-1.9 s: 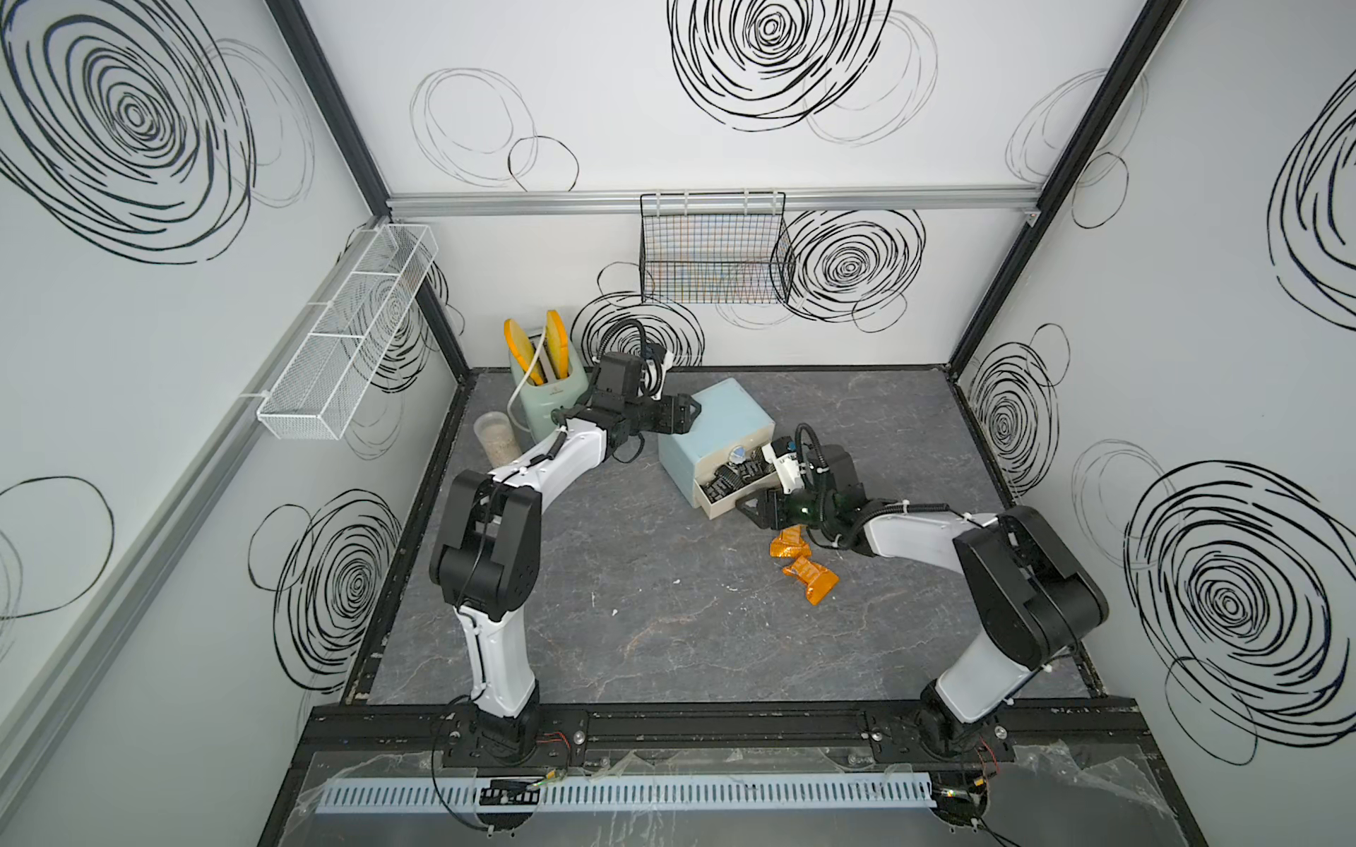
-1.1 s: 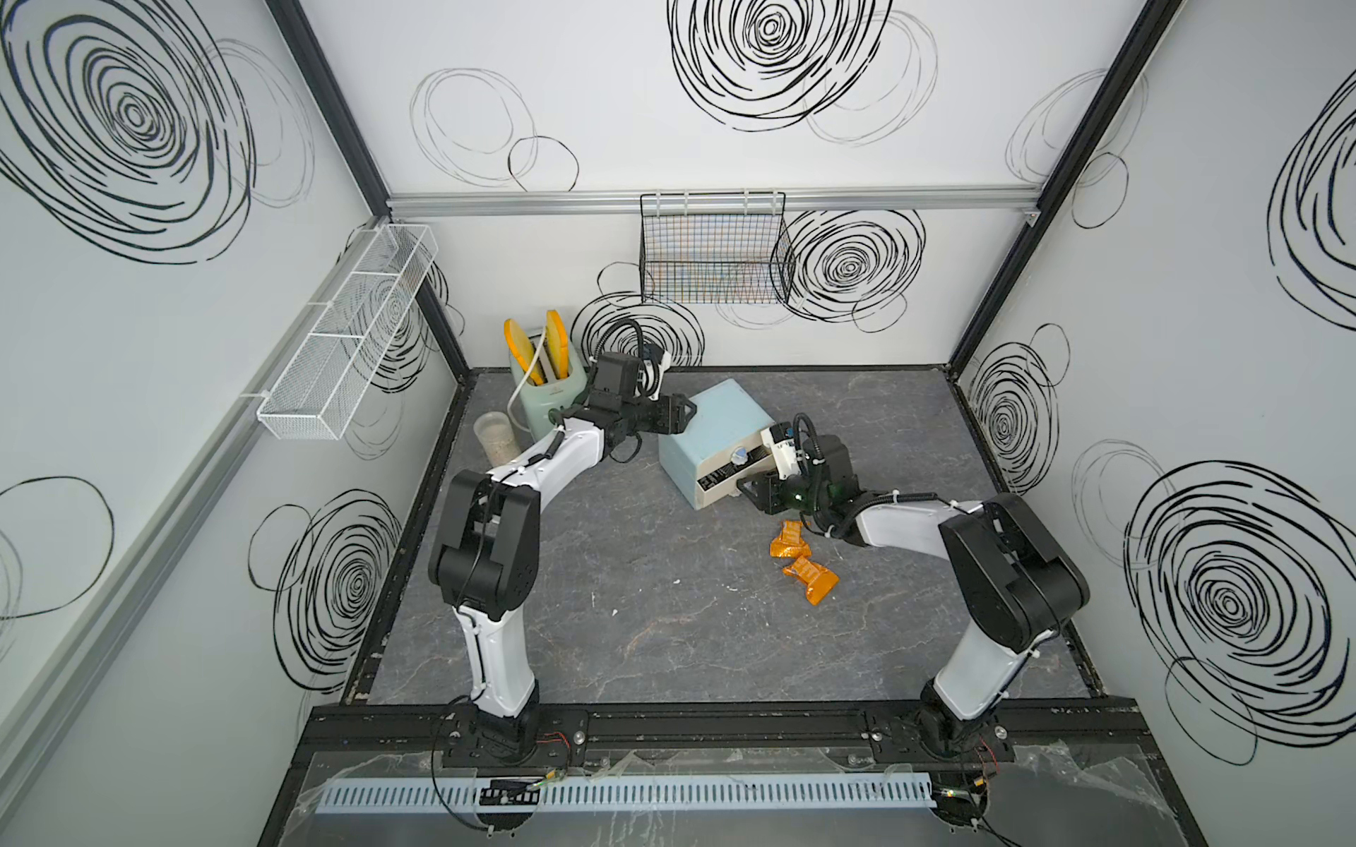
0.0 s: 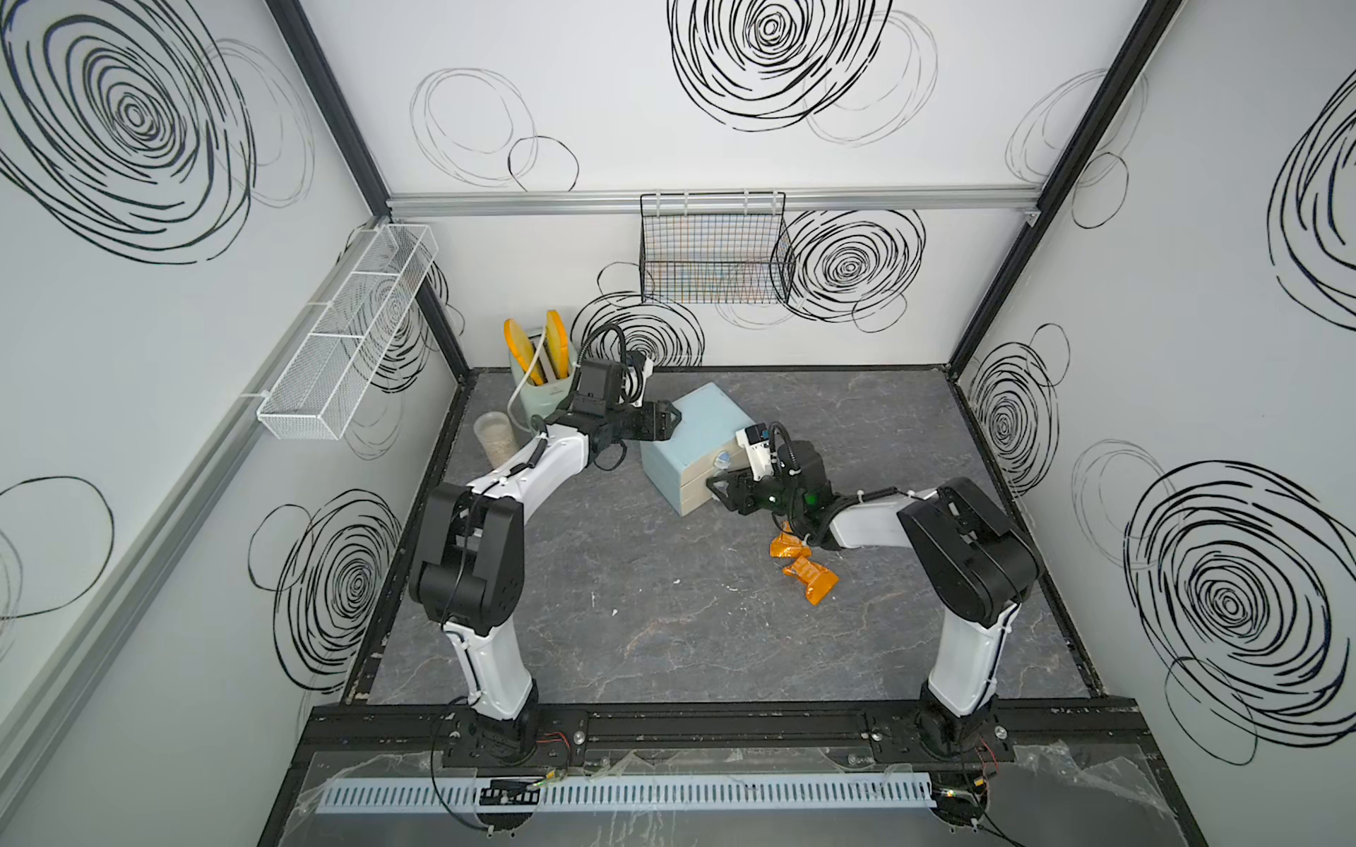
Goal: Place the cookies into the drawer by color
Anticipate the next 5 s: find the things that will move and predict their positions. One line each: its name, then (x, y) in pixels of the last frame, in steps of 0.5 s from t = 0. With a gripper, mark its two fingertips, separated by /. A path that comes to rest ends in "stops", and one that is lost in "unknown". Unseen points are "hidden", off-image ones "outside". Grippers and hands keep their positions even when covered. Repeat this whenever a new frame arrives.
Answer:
cream lower drawer: (714, 485) (714, 485) (714, 485) (714, 485) (714, 485) (716, 489) (718, 495) (720, 506) stops
robot's left gripper: (651, 416)/(683, 417) (652, 416)/(685, 418) (652, 416)/(684, 417) (651, 416)/(683, 417) (652, 417)/(682, 417) (652, 417)/(682, 417) (651, 417)/(682, 417) (652, 417)/(682, 417) (652, 417)/(682, 417) (646, 416)/(685, 415) (611, 410)/(658, 410)
robot's right gripper: (706, 483)/(722, 478) (714, 505)/(732, 499) (714, 505)/(733, 501) (712, 500)/(728, 497) (707, 494)/(723, 491) (713, 499)/(723, 497) (721, 511)/(731, 509) (723, 530)/(734, 528) (729, 541)/(740, 539) (724, 545)/(750, 538) (747, 552)/(777, 544)

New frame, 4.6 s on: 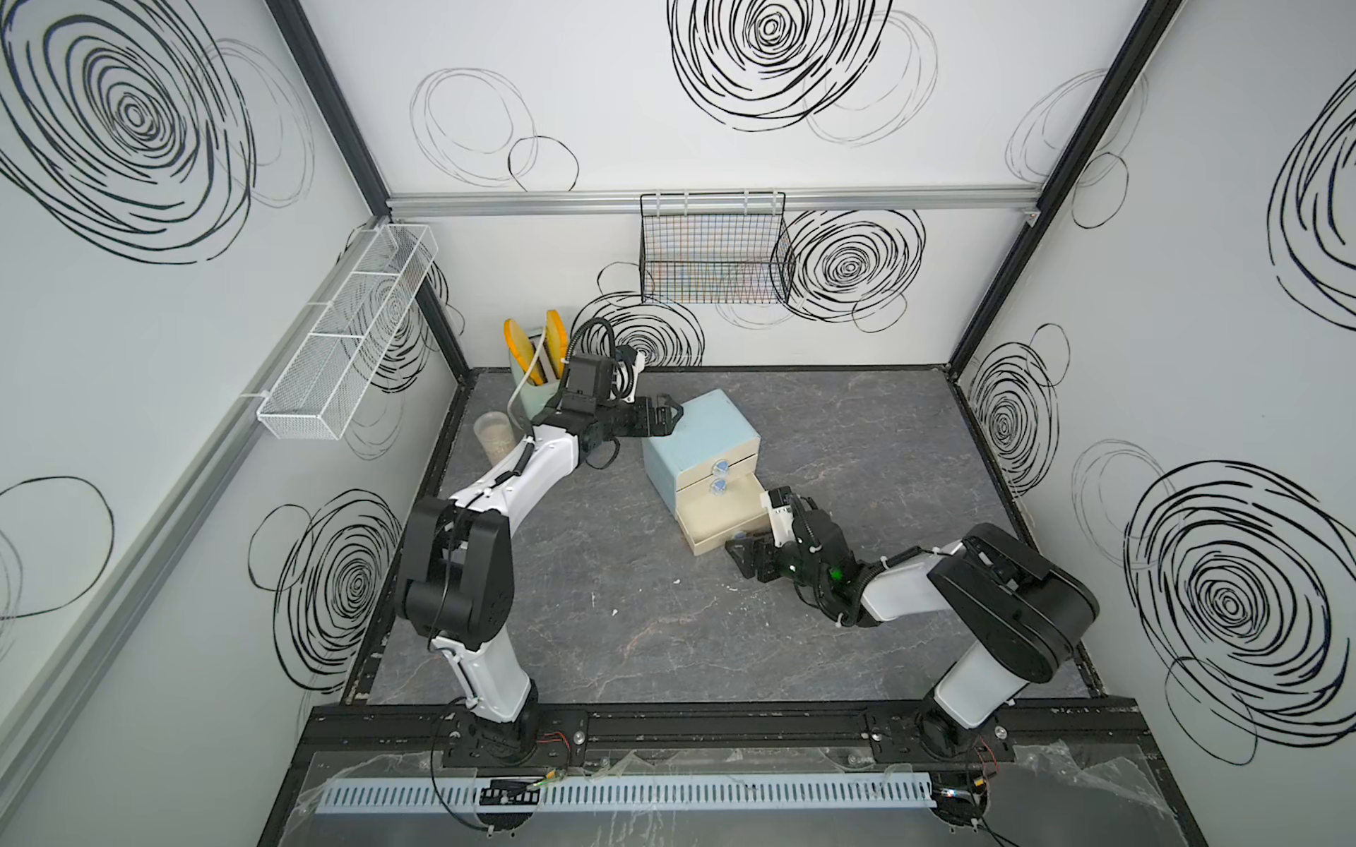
orange cookie packet: hidden hidden (811, 578) (803, 588) (792, 598) (784, 602) stops
robot's left gripper: (641, 412)/(683, 412) (602, 418)/(651, 417) (610, 487)/(659, 494) (639, 512)/(685, 525) (674, 555)/(715, 576) (730, 604)/(748, 615) (742, 616)/(755, 622) stops
robot's right gripper: (726, 546)/(753, 539) (757, 554)/(788, 548) (803, 552)/(835, 556) (787, 571)/(814, 569) (756, 594)/(778, 584) (773, 572)/(797, 567) (788, 591)/(811, 592) (787, 594)/(810, 594) (782, 599)/(803, 599) (780, 611)/(795, 611) (784, 609)/(786, 609)

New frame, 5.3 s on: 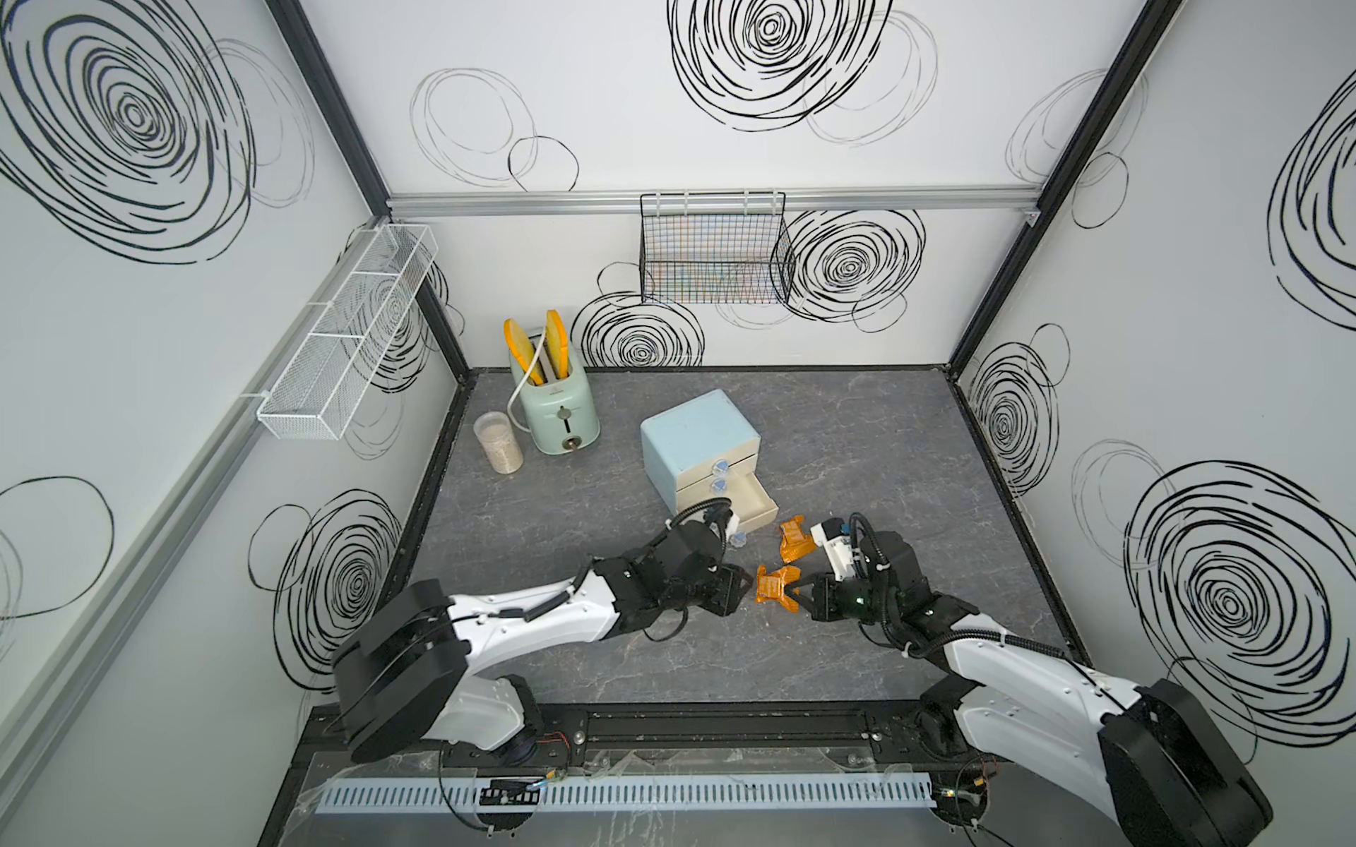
orange cookie packet: (778, 589) (754, 542) (733, 521) (725, 520) (716, 519) stops
robot's left gripper: (728, 573)/(751, 581) (633, 501)/(661, 506) (608, 494)/(635, 499) stops
robot's right gripper: (785, 591)/(786, 591) (762, 544)/(763, 544) (742, 521)/(743, 521) (730, 515)/(731, 515) (723, 520)/(723, 520) (717, 519)/(727, 517) (743, 498)/(762, 491) (754, 514)/(767, 510) (711, 530)/(717, 527) (719, 516)/(726, 514) (772, 493)/(799, 489)

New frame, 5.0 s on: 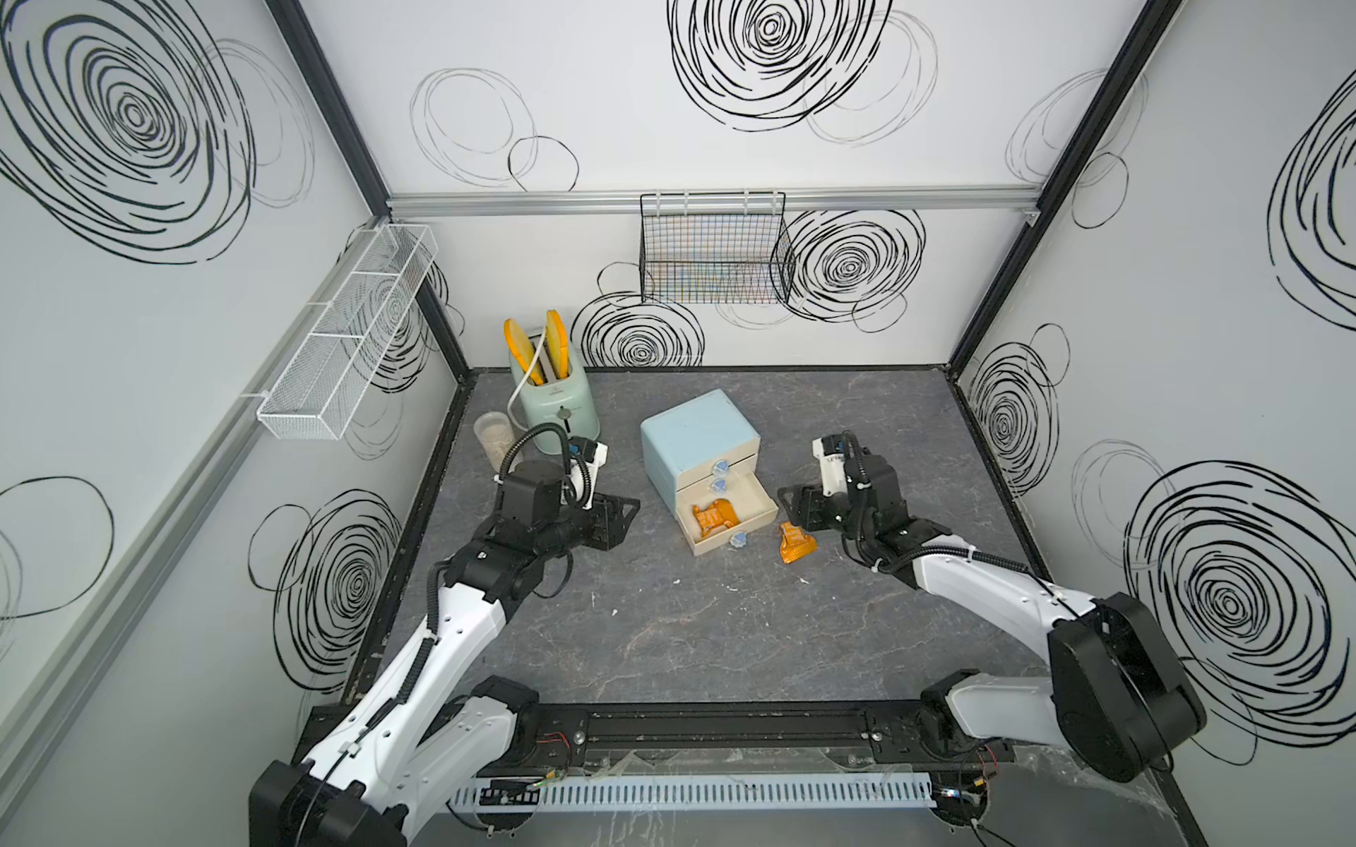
orange cookie packet: (797, 540) (797, 540) (792, 547) (774, 573) (763, 585) (754, 594) (745, 604) (739, 596) stops
robot's left gripper: (613, 499)/(638, 504) (613, 500)/(638, 505) (611, 500)/(637, 504) (622, 507)/(648, 513) (660, 555)/(684, 562) (689, 583)/(715, 593) (720, 583)/(738, 592) (718, 592)/(731, 598) (704, 586)/(725, 594) (701, 587)/(715, 592) (704, 586)/(713, 588)
robot's right gripper: (778, 494)/(806, 491) (784, 528)/(819, 527) (774, 537)/(802, 533) (761, 563)/(778, 556) (723, 612)/(744, 590) (739, 609)/(764, 587) (755, 631)/(769, 623) (747, 602)/(759, 597) (744, 590)/(760, 583) (750, 596)/(768, 588) (750, 594)/(769, 589)

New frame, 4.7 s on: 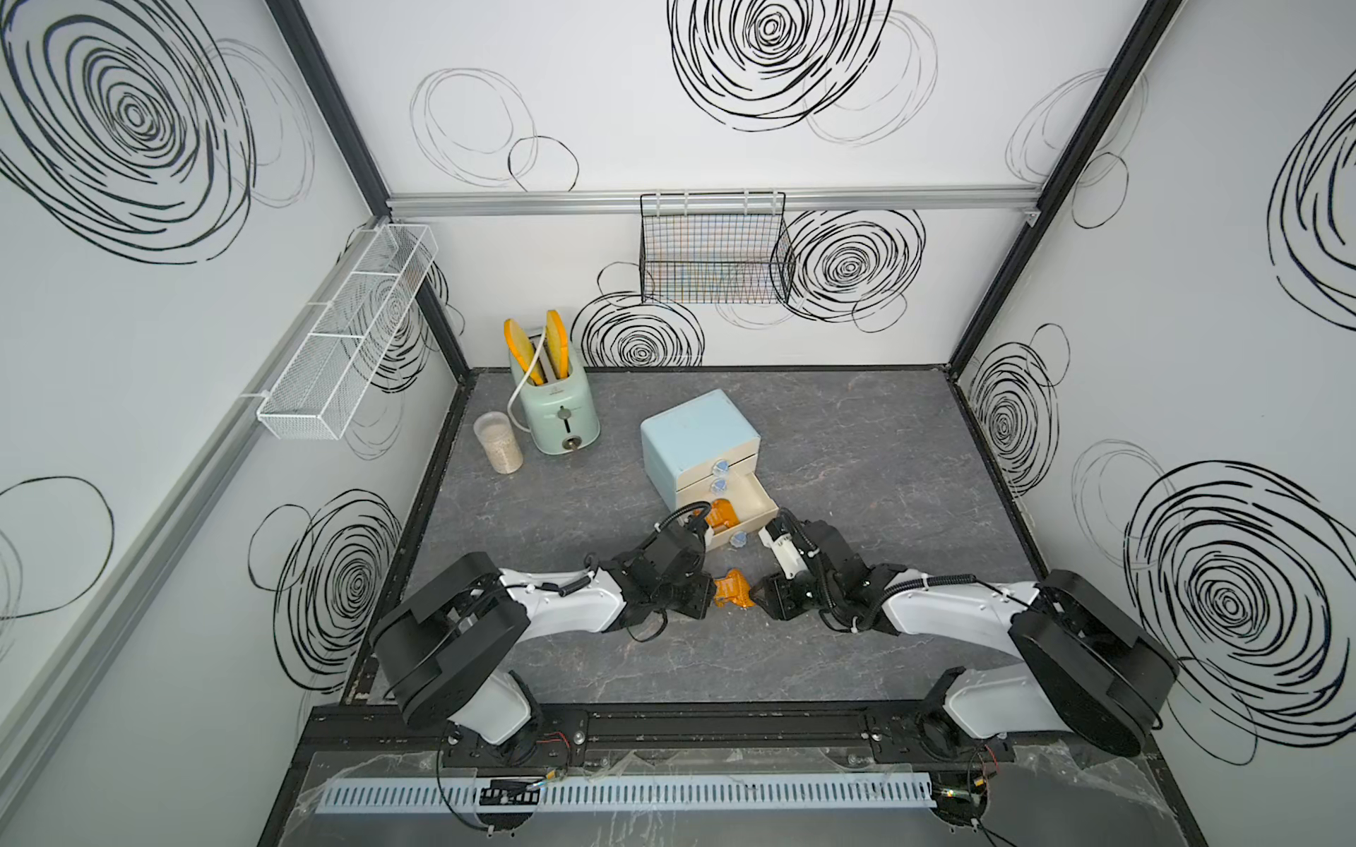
orange cookie packet: (733, 589) (732, 589) (731, 589) (729, 590) (736, 577) (752, 525) (754, 506) stops
robot's left gripper: (702, 586)/(714, 590) (704, 586)/(713, 588) (704, 586)/(712, 588) (695, 586)/(712, 592) (654, 523)/(678, 528) (615, 497)/(639, 502) (612, 501)/(636, 506) (611, 501)/(635, 506) (611, 501)/(635, 506) (609, 502)/(635, 506) (615, 492)/(651, 496)
robot's right gripper: (750, 595)/(769, 588) (743, 595)/(760, 592) (733, 597)/(744, 596) (741, 595)/(742, 595) (746, 587)/(747, 586) (762, 532)/(763, 531) (762, 513)/(763, 513) (758, 512)/(759, 512) (750, 507)/(753, 507) (745, 498)/(763, 499) (761, 498)/(783, 495)

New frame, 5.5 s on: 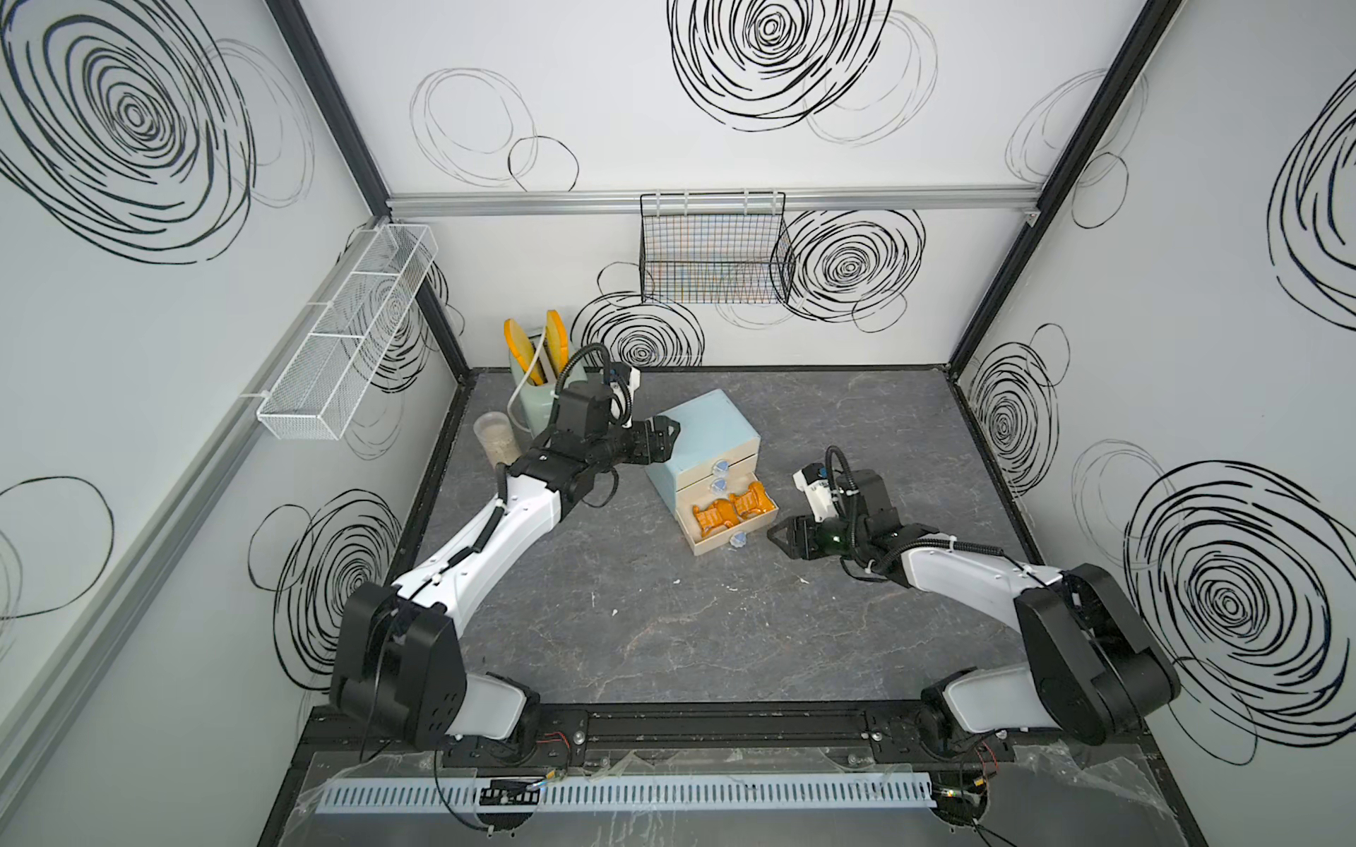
robot's left gripper: (637, 425)/(678, 427) (655, 404)/(697, 411) (665, 408)/(701, 416) (665, 411)/(698, 418) (665, 414)/(698, 420) (666, 414)/(698, 420) (666, 414)/(698, 420) (666, 415)/(697, 421) (665, 417)/(697, 422) (641, 416)/(685, 421) (592, 433)/(643, 436)
robot's right gripper: (767, 535)/(790, 531) (746, 542)/(768, 539) (739, 542)/(761, 540) (732, 528)/(749, 526) (731, 516)/(739, 515) (726, 507)/(734, 507) (723, 501)/(733, 501) (718, 497)/(730, 498) (718, 499)/(733, 501) (739, 516)/(763, 518) (782, 484)/(816, 485)

